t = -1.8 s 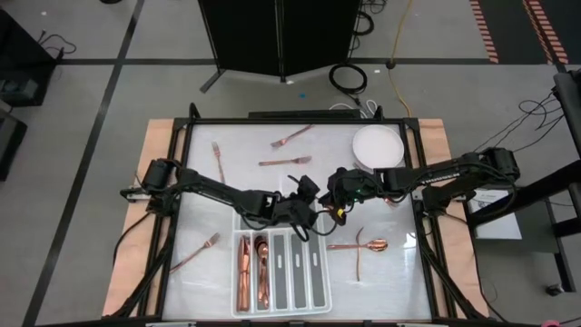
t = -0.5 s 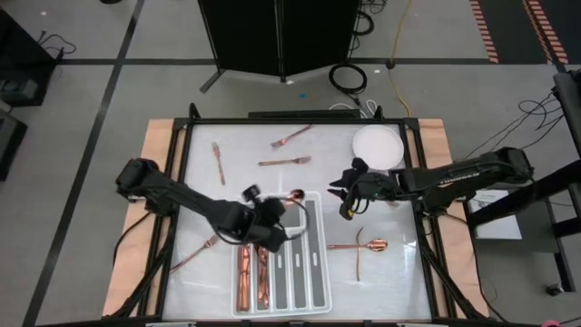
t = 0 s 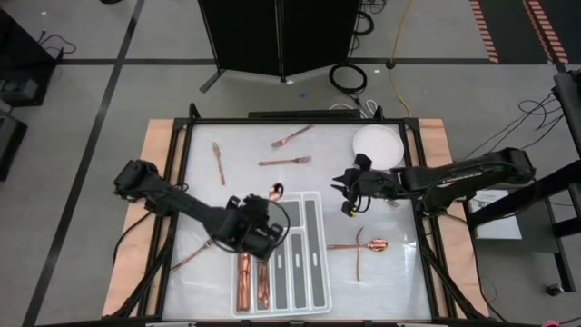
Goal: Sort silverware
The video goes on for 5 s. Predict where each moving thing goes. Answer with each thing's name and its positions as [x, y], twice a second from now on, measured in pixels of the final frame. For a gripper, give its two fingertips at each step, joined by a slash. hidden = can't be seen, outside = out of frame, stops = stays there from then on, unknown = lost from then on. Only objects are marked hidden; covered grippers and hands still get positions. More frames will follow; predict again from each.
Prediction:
copper spoon: [266, 211] [277, 191] [273, 221] [264, 253] [264, 265] [264, 270] stops
robot's left gripper: [267, 208]/[268, 208] [282, 192]/[282, 192] [274, 219]/[275, 220] [268, 252]/[269, 253] [271, 261]/[271, 261] [267, 264]/[268, 264] [267, 266]/[268, 266] [259, 264]/[267, 266] [268, 245]/[276, 250] [315, 233]/[319, 244] [317, 225]/[320, 237]
robot's right gripper: [331, 185]/[333, 180] [346, 193]/[348, 188] [348, 191]/[350, 187] [342, 192]/[343, 188] [348, 224]/[347, 220] [352, 234]/[351, 229] [354, 237]/[352, 232] [354, 237]/[352, 232] [353, 236]/[351, 232] [351, 234]/[349, 229] [355, 241]/[353, 236]

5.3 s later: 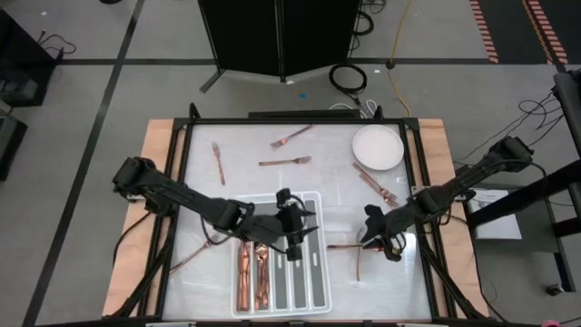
copper spoon: [358, 246] [358, 246] [358, 246] [363, 245] [364, 246] [355, 248] [341, 249] [328, 253] [326, 251] [323, 250] [294, 243]
robot's left gripper: [316, 215]/[319, 227] [308, 200]/[311, 212] [305, 210]/[307, 222] [308, 213]/[309, 225] [307, 216]/[308, 228] [314, 217]/[317, 224] [319, 228]/[325, 232] [323, 253]/[328, 256] [322, 256]/[327, 260] [324, 256]/[324, 257] [303, 241]/[303, 242]
robot's right gripper: [362, 248]/[361, 244] [366, 248]/[365, 243] [361, 252]/[360, 242] [363, 244]/[363, 244] [373, 248]/[373, 248] [353, 247]/[353, 247] [343, 243]/[343, 243] [330, 250]/[330, 250] [327, 248]/[327, 248] [326, 249]/[325, 248] [339, 234]/[335, 225]

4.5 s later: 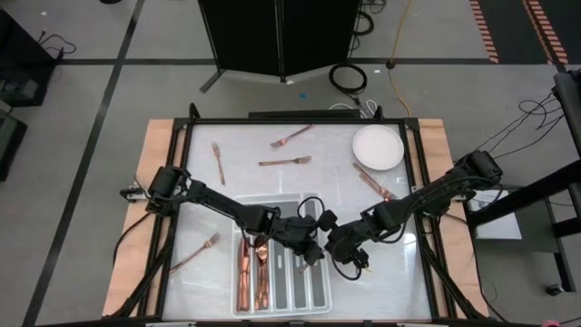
copper spoon: [323, 250] [294, 243] [274, 245] [268, 260] [263, 272] stops
robot's left gripper: [324, 256]/[324, 257] [303, 241]/[303, 242] [277, 253]/[278, 253] [269, 271]/[269, 271] [263, 272]/[266, 273] [259, 272]/[267, 274] [261, 233]/[269, 238] [262, 226]/[270, 232] [248, 210]/[257, 219] [271, 211]/[278, 222] [277, 210]/[278, 224]
robot's right gripper: [326, 249]/[325, 248] [339, 234]/[335, 225] [357, 223]/[354, 214] [357, 224]/[354, 214] [355, 225]/[352, 215] [356, 225]/[353, 215] [356, 225]/[353, 215] [356, 225]/[353, 215] [376, 239]/[370, 231] [360, 225]/[356, 216] [342, 228]/[339, 218]

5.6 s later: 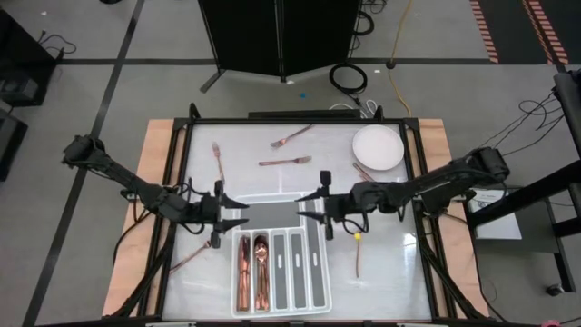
robot's left gripper: [250, 208]/[249, 220] [247, 202]/[249, 213] [243, 198]/[246, 209] [229, 197]/[233, 206] [224, 221]/[228, 230] [213, 240]/[217, 250] [206, 249]/[210, 258] [202, 251]/[207, 260] [197, 245]/[201, 254] [197, 244]/[202, 252] [200, 248]/[202, 252]

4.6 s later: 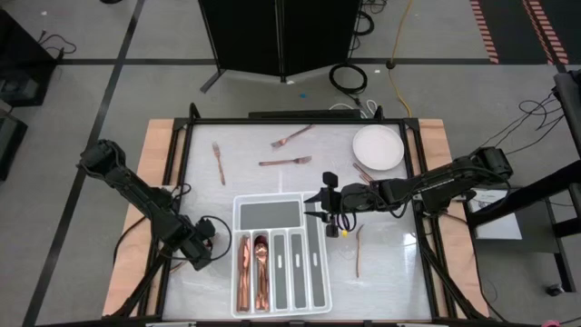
copper fork: [195, 253] [196, 253] [197, 253] [215, 246] [233, 239] [261, 242] [282, 255] [286, 264] [283, 265] stops
robot's left gripper: [198, 244]/[202, 252] [201, 249]/[202, 252] [202, 250]/[202, 251] [207, 235]/[207, 235] [238, 231]/[238, 232] [266, 232]/[266, 232] [282, 248]/[282, 248] [287, 261]/[288, 261] [282, 260]/[282, 260] [280, 260]/[283, 260] [280, 255]/[287, 257]
robot's right gripper: [304, 211]/[304, 202] [304, 212]/[304, 203] [305, 213]/[305, 204] [305, 213]/[305, 204] [306, 217]/[306, 208] [308, 224]/[307, 215] [312, 225]/[311, 216] [320, 226]/[318, 217] stops

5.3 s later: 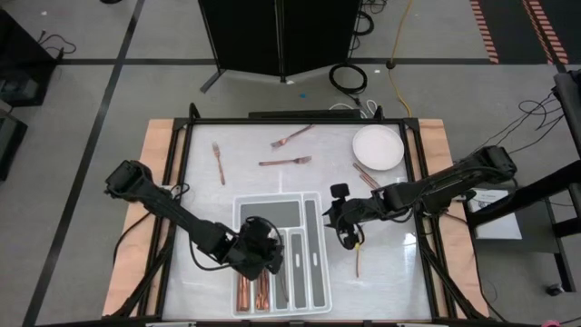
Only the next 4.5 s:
robot's left gripper: [279, 241]/[285, 246] [285, 246]/[288, 255] [277, 255]/[283, 262] [276, 240]/[282, 247] [274, 239]/[280, 246] [274, 239]/[279, 246] [275, 240]/[281, 246] [274, 240]/[280, 247] [278, 246]/[278, 256] [282, 259]/[276, 267]
robot's right gripper: [325, 225]/[323, 216] [333, 232]/[332, 223] [330, 233]/[329, 224] [335, 235]/[334, 226] [333, 236]/[331, 227] [333, 236]/[331, 227] [333, 236]/[331, 227] [332, 235]/[331, 226] [332, 234]/[331, 225] [336, 243]/[334, 234]

